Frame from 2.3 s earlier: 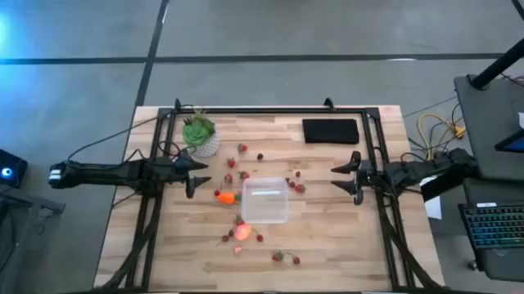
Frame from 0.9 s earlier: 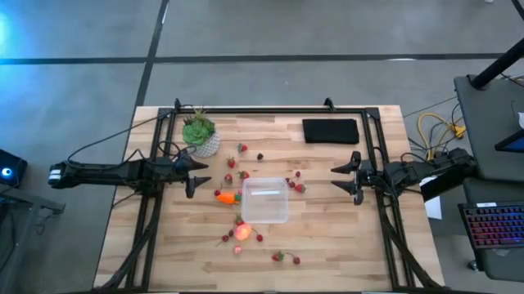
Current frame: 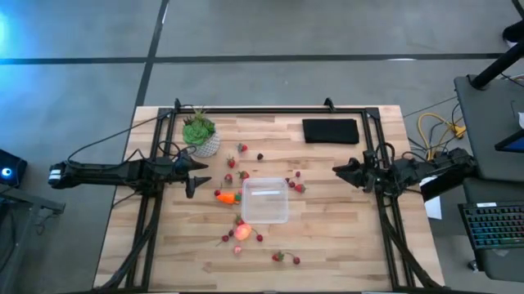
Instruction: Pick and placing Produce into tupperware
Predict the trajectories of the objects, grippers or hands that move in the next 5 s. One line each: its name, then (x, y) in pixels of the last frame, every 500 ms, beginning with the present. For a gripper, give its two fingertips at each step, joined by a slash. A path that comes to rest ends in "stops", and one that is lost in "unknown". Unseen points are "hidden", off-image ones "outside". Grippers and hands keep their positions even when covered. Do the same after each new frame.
robot's right gripper: (335, 173)/(332, 169) (353, 134)/(349, 136) (352, 134)/(350, 135) (337, 154)/(341, 150) (324, 182)/(331, 173) (310, 192)/(312, 180) (299, 197)/(300, 186) (300, 192)/(302, 182) (299, 192)/(300, 181) (299, 190)/(301, 182) (294, 187)/(296, 180)

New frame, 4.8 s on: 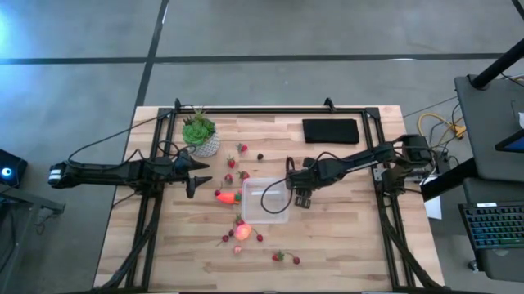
red strawberry: hidden hidden (278, 187) (275, 196) stops
robot's right gripper: (298, 189)/(300, 183) (284, 181)/(287, 174) (276, 192)/(277, 185) (268, 196)/(272, 186) (293, 179)/(299, 168) (299, 174)/(302, 163) (298, 177)/(299, 166) (299, 181)/(300, 171) (296, 179)/(297, 172) (296, 178)/(296, 171) (296, 173)/(297, 170)

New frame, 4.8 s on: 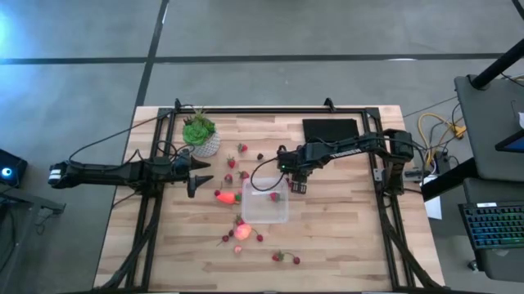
robot's left gripper: (211, 167)/(213, 177) (211, 167)/(213, 177) (211, 167)/(213, 177) (211, 167)/(214, 177) (211, 167)/(213, 177) (211, 167)/(214, 177) (211, 177)/(206, 189) (205, 189)/(197, 200) (199, 184)/(190, 196) (203, 189)/(197, 200) (203, 188)/(197, 199)
robot's right gripper: (296, 176)/(297, 172) (287, 169)/(288, 165) (276, 189)/(277, 182) (289, 209)/(291, 197) (301, 245)/(304, 231) (300, 258)/(302, 244) (298, 257)/(301, 244) (300, 259)/(303, 245) (299, 262)/(300, 248) (296, 266)/(297, 252) (296, 262)/(298, 251)

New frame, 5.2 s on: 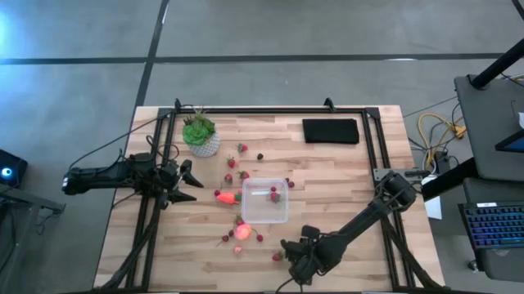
robot's right gripper: (297, 260)/(299, 251) (293, 256)/(294, 251) (289, 213)/(293, 209) (274, 204)/(278, 199) (286, 188)/(296, 178) (292, 180)/(297, 169) (291, 185)/(292, 174) (291, 190)/(293, 179) (291, 189)/(292, 183) (293, 181)/(294, 177) (289, 181)/(290, 177)

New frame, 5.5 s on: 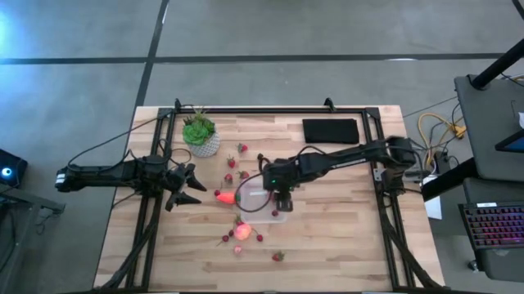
robot's right gripper: (274, 195)/(274, 187) (282, 171)/(282, 160) (287, 175)/(285, 165) (283, 177)/(282, 166) (283, 177)/(283, 167) (282, 176)/(283, 166) (282, 176)/(283, 170) (285, 161)/(286, 158) (272, 175)/(273, 170) (269, 166)/(272, 155) (260, 158)/(266, 152)

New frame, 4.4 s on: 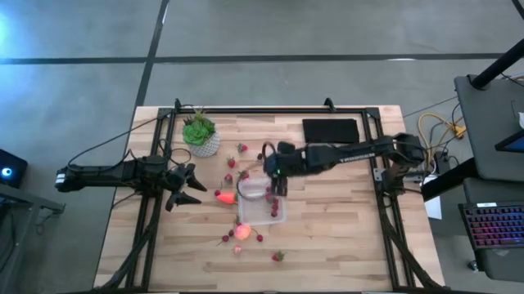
robot's right gripper: (269, 174)/(272, 163) (263, 156)/(268, 150) (255, 153)/(262, 147) (259, 159)/(266, 154) (257, 160)/(264, 154) (258, 159)/(264, 155) (258, 158)/(262, 155) (256, 156)/(263, 151) (258, 155)/(262, 152) (255, 154)/(258, 152) (262, 186)/(265, 181)

